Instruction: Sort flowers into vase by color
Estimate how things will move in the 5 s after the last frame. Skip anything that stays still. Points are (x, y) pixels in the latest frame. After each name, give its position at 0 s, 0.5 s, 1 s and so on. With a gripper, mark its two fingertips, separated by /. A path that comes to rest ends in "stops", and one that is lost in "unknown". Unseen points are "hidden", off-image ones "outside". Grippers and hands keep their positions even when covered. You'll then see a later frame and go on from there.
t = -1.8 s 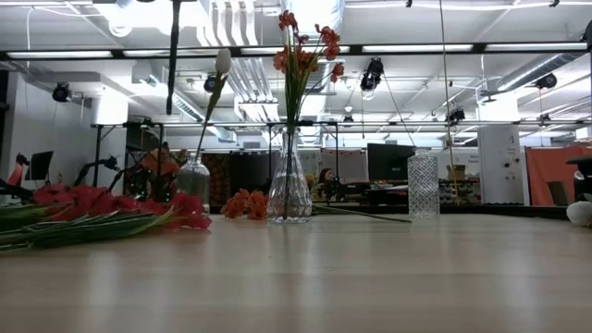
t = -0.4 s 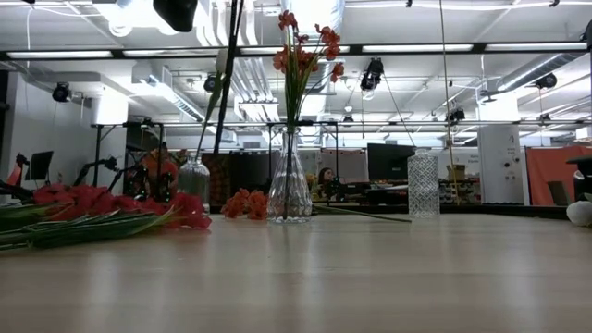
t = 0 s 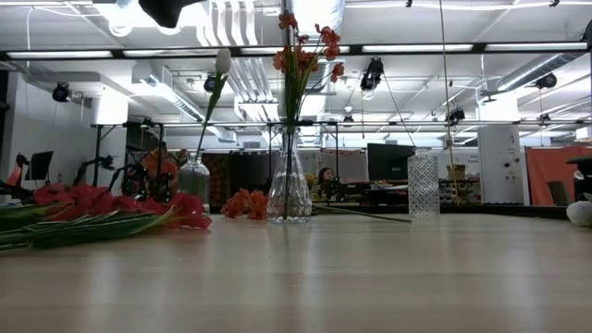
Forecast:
red flower bunch: (291, 32) (410, 28) (418, 30) (412, 41) (415, 50) (416, 58) (416, 66) (416, 75) (416, 86) (418, 97) (421, 102)
robot's left gripper: outside (197, 17)/(187, 1) (183, 11)/outside (173, 9)/outside (169, 20)/(156, 12) stops
robot's right gripper: outside outside outside (404, 20)/(405, 20) (404, 41)/(405, 41) (407, 52)/(408, 52) (407, 55)/(408, 55) (404, 56)/(411, 58) (399, 56)/(413, 58) (401, 58)/(423, 61) (403, 54)/(428, 59)

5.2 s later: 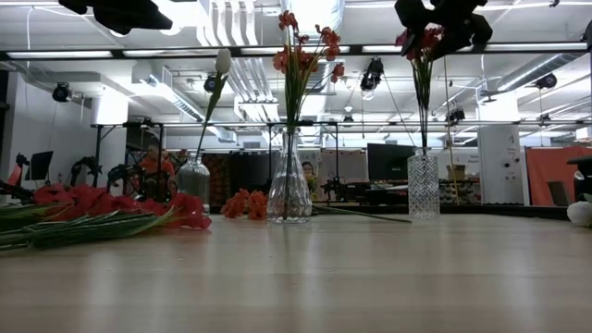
red flower bunch: (422, 102) (419, 110) (412, 113) (407, 115) stops
white tulip: (344, 212) (344, 212) (344, 212) (344, 212) (344, 212) (344, 212) (344, 212) (345, 212) (345, 212) (351, 206) (377, 179)
robot's right gripper: (404, 54)/(430, 59) (404, 65)/(430, 69) (402, 61)/(429, 63) (410, 31)/(437, 39) (432, 63)/(459, 72) (392, 135)/(417, 144) (366, 201)/(387, 194) (349, 222)/(366, 214) (359, 221)/(361, 220) (364, 212)/(364, 212) (400, 174)/(400, 174)

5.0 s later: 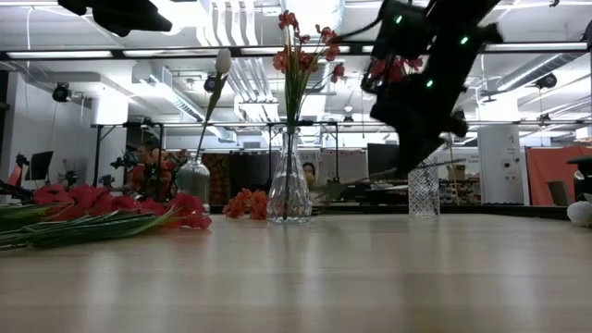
white tulip: (377, 179) (385, 125) (394, 82) (402, 42) (401, 4) (384, 3) (369, 3) (364, 6) (361, 10) stops
orange flower bunch: (299, 100) (299, 100) (298, 99) (300, 79) (314, 57) (313, 70) (297, 80) (293, 85) (294, 88) (290, 85) (293, 89)
robot's left gripper: (168, 25)/(156, 15) (172, 14)/(160, 1) outside outside outside outside outside (250, 24)/(262, 13) (248, 70)/(267, 63) (274, 82)/(291, 78) (277, 84)/(292, 81)
robot's right gripper: (400, 174)/(400, 174) (412, 121)/(412, 121) (416, 99)/(416, 99) (428, 53)/(428, 53) (428, 6)/(428, 6) (414, 20)/(414, 20) (399, 3)/(399, 3) (392, 9)/(392, 9) (390, 15)/(390, 15) (389, 9)/(389, 9) (398, 5)/(398, 5)

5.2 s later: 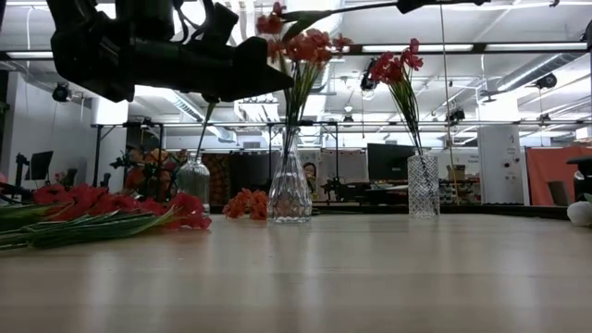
white tulip: (364, 10) (361, 16) (361, 16) (361, 16) (361, 16) (357, 19) (351, 16) (329, 5) (305, 2) hidden hidden
robot's left gripper: (277, 84)/(291, 81) (266, 78)/(281, 78) (246, 17)/(261, 7) (267, 50)/(283, 44) (282, 51)/(294, 48) (285, 48)/(286, 47) (287, 49)/(287, 49) (284, 49)/(288, 48) (262, 35)/(277, 34) outside outside
robot's right gripper: (399, 12)/(399, 12) (397, 17)/(397, 17) (396, 17)/(396, 17) (395, 17)/(395, 17) (396, 18)/(396, 18) (395, 20)/(395, 20) (391, 27)/(391, 27) (385, 2)/(385, 2) outside outside outside

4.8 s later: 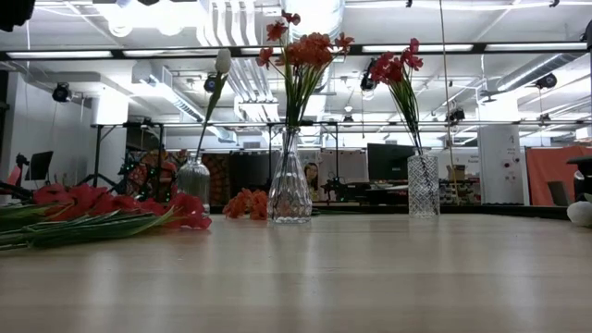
white tulip: hidden hidden hidden hidden hidden (210, 13) (190, 28) (178, 36) (177, 33) (177, 38) (177, 43)
robot's left gripper: outside outside outside outside outside outside (183, 14)/(183, 14) (184, 27)/(184, 27) (186, 36)/(186, 36) (187, 47)/(187, 47) (185, 50)/(185, 50)
robot's right gripper: outside outside outside outside outside outside outside/(351, 8) (359, 12)/(361, 24) stops

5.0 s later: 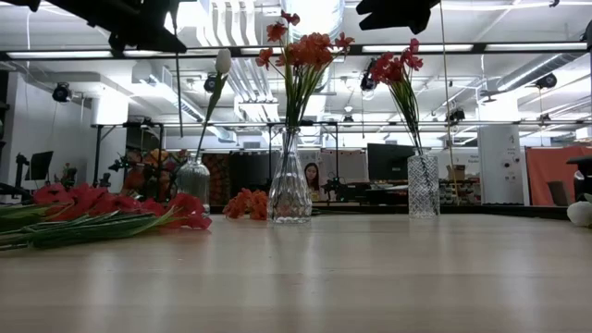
white tulip: (177, 43) (178, 43) (183, 49) (190, 59) (195, 66) (197, 72) (197, 77) (197, 80) (197, 80) (197, 80) (190, 114)
robot's left gripper: (185, 50)/(185, 50) (188, 52)/(188, 52) (192, 56)/(192, 56) (198, 68)/(198, 68) (202, 74)/(202, 74) (204, 78)/(204, 78) (203, 83)/(203, 83) (203, 87)/(203, 87) (203, 87)/(203, 87) (203, 87)/(203, 87) (199, 89)/(203, 88)

